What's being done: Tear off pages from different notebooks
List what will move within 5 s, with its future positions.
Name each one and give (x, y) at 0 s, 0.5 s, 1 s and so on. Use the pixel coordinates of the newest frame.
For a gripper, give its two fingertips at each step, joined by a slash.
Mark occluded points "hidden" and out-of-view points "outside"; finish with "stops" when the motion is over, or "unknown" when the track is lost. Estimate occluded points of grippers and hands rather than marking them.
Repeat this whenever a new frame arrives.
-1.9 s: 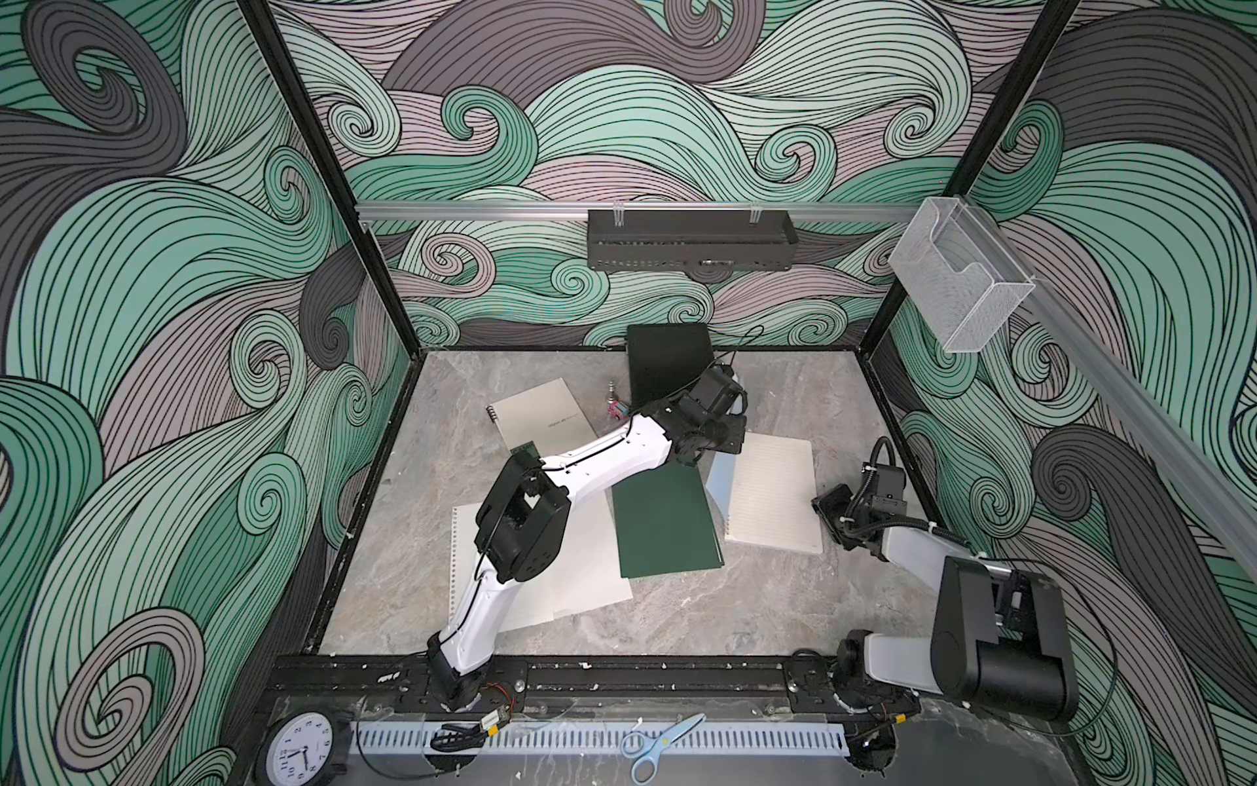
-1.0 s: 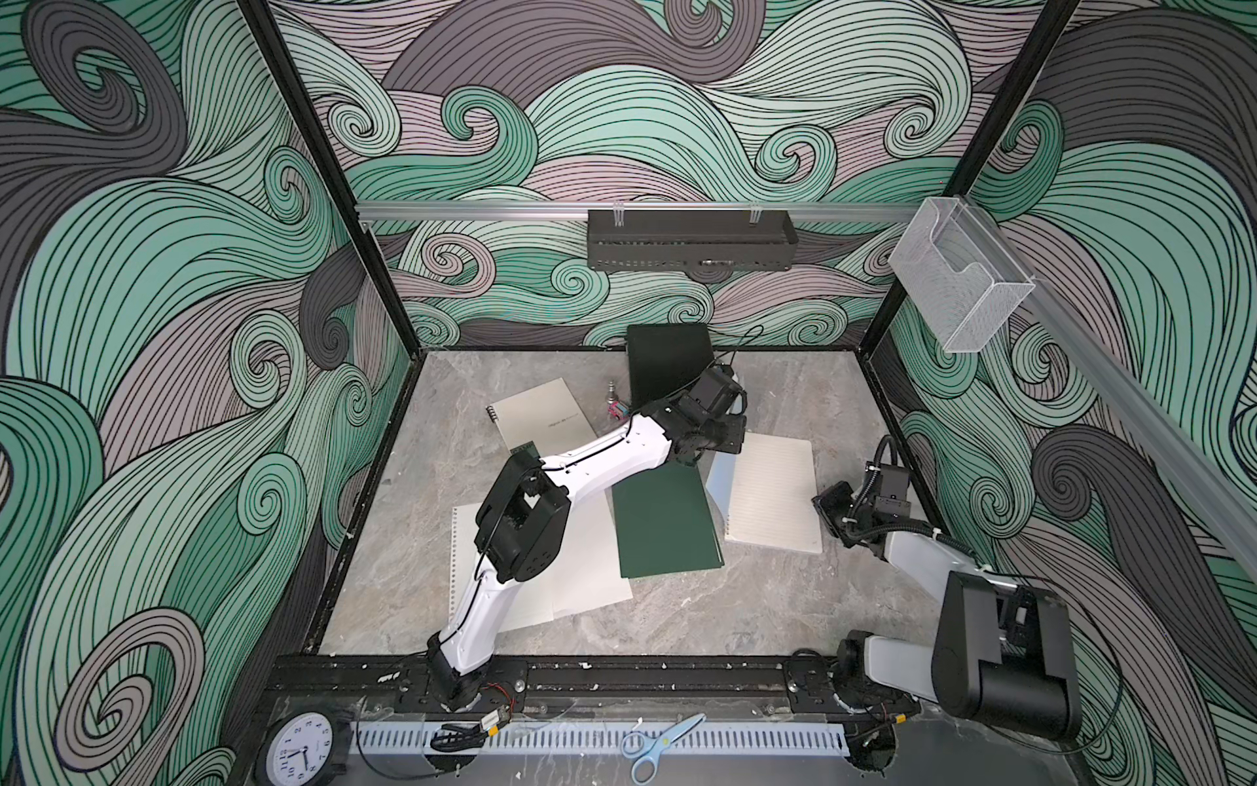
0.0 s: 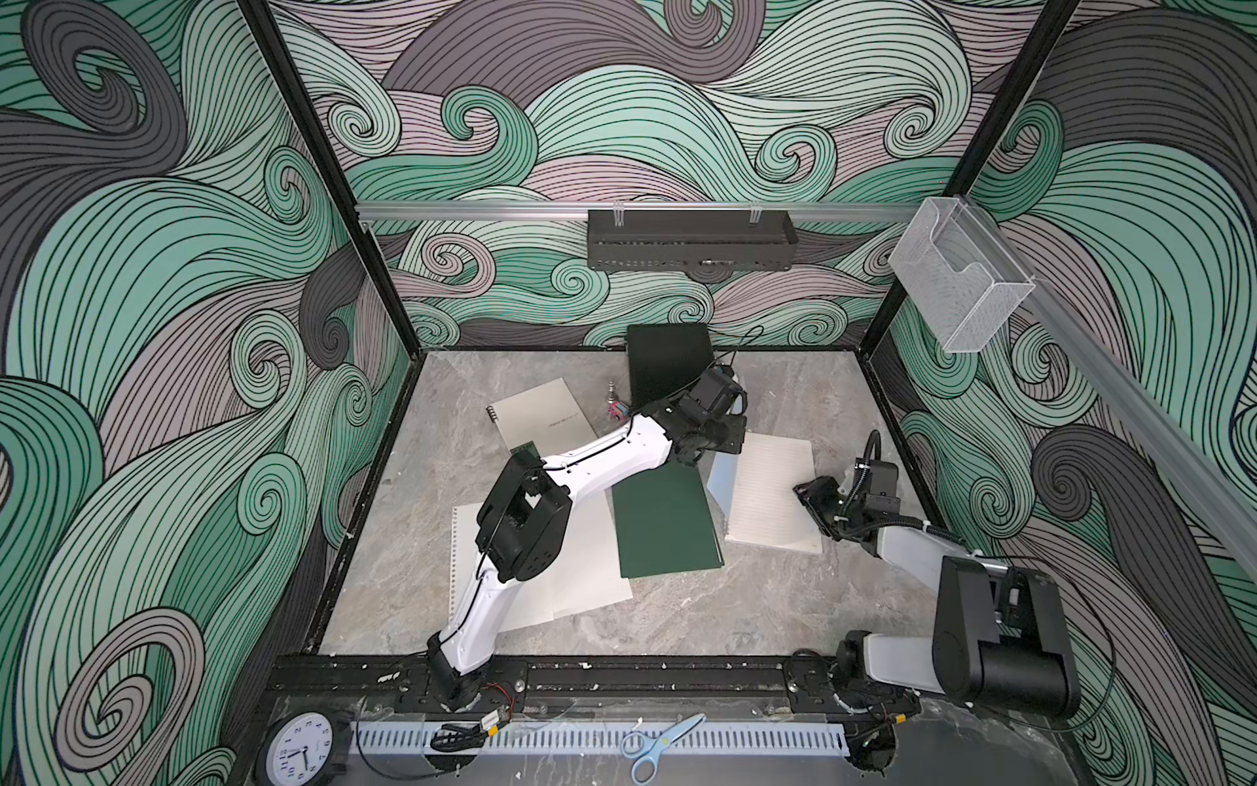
cream notebook page: (774, 493) (774, 491) (772, 489) (769, 487) (757, 488) (752, 491) (797, 501) (807, 493) (839, 493) (868, 472) (730, 453)
light blue spiral notebook: (766, 493) (766, 493) (764, 493) (753, 491) (734, 493) (729, 499) (713, 505) (737, 509) (754, 511) stops
robot's left gripper: (735, 433)/(737, 433) (735, 434)/(737, 434) (726, 434)/(728, 434) (689, 457)/(690, 457) (652, 465)/(653, 465) (643, 472)/(644, 472) (627, 474)/(628, 473) (663, 465)/(665, 465) (723, 479)/(752, 481) (728, 494)/(773, 507) (599, 455)/(651, 463)
robot's right gripper: (795, 488)/(807, 506) (782, 476)/(798, 498) (778, 472)/(786, 486) (779, 475)/(779, 476) (780, 474)/(781, 474) (776, 477)/(777, 477) (827, 497)/(828, 497) (831, 482)/(832, 482) (848, 484)/(849, 485) (873, 468)/(874, 469) (748, 431)/(749, 431)

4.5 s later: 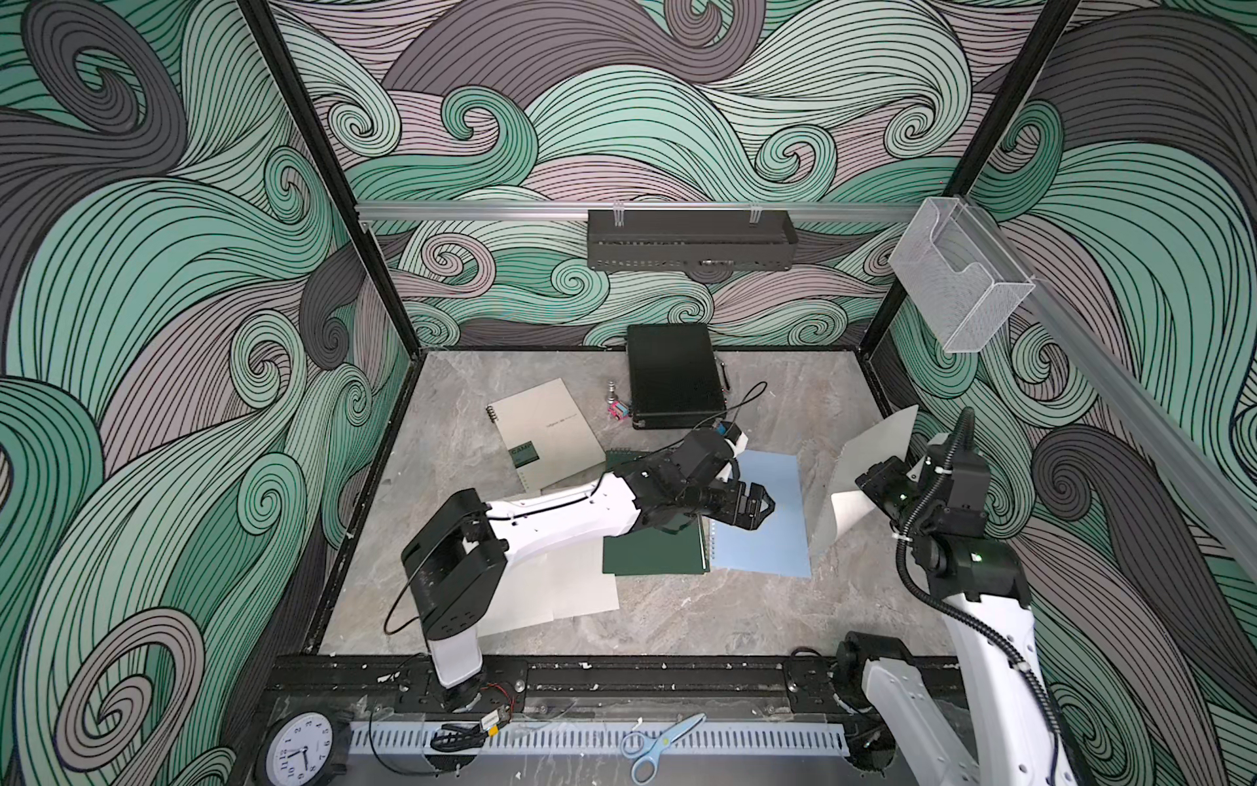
cream notebook page: (868, 472) (731, 453) (596, 437) (488, 426) (482, 436) (478, 446) (479, 458) (481, 469) stops
robot's left gripper: (728, 494)/(773, 507) (600, 455)/(652, 463) (496, 480)/(553, 472) (461, 489)/(518, 478) (482, 487)/(539, 480) stops
robot's right gripper: (873, 468)/(873, 469) (748, 431)/(749, 431) (569, 427)/(570, 427) (489, 416)/(490, 416) (476, 429)/(477, 429) (483, 442)/(484, 442) (488, 460)/(511, 461) (494, 462)/(524, 460) (510, 476)/(540, 474) (506, 474)/(534, 472) (481, 490)/(508, 489)

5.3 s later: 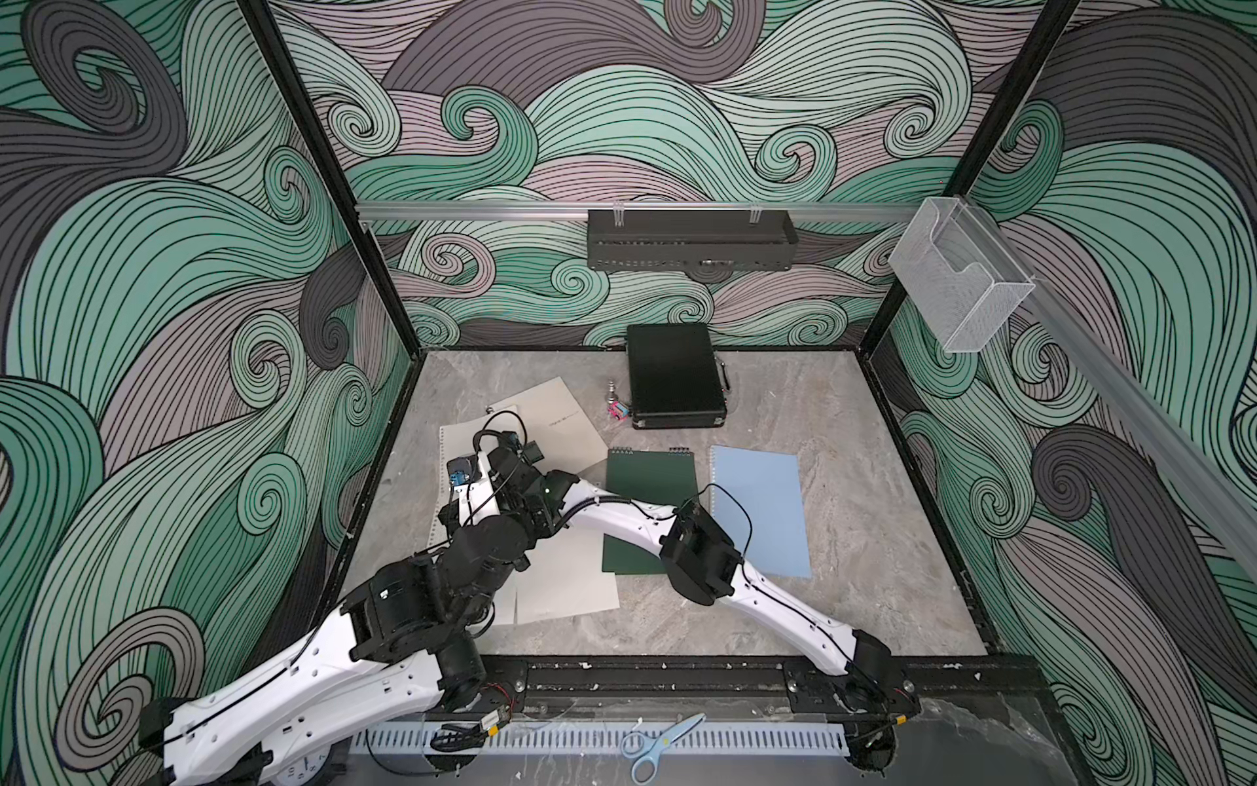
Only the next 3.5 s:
robot's left gripper: (486, 490)/(544, 481) (475, 486)/(535, 476) (464, 443)/(528, 431) (456, 456)/(517, 444) (433, 496)/(486, 484) (459, 453)/(507, 448) (451, 461)/(498, 452) (444, 460)/(491, 448)
robot's right gripper: (471, 490)/(498, 490) (457, 487)/(489, 486) (485, 436)/(530, 424) (744, 415)/(799, 421) (796, 475)/(852, 482) (786, 450)/(836, 451) stops

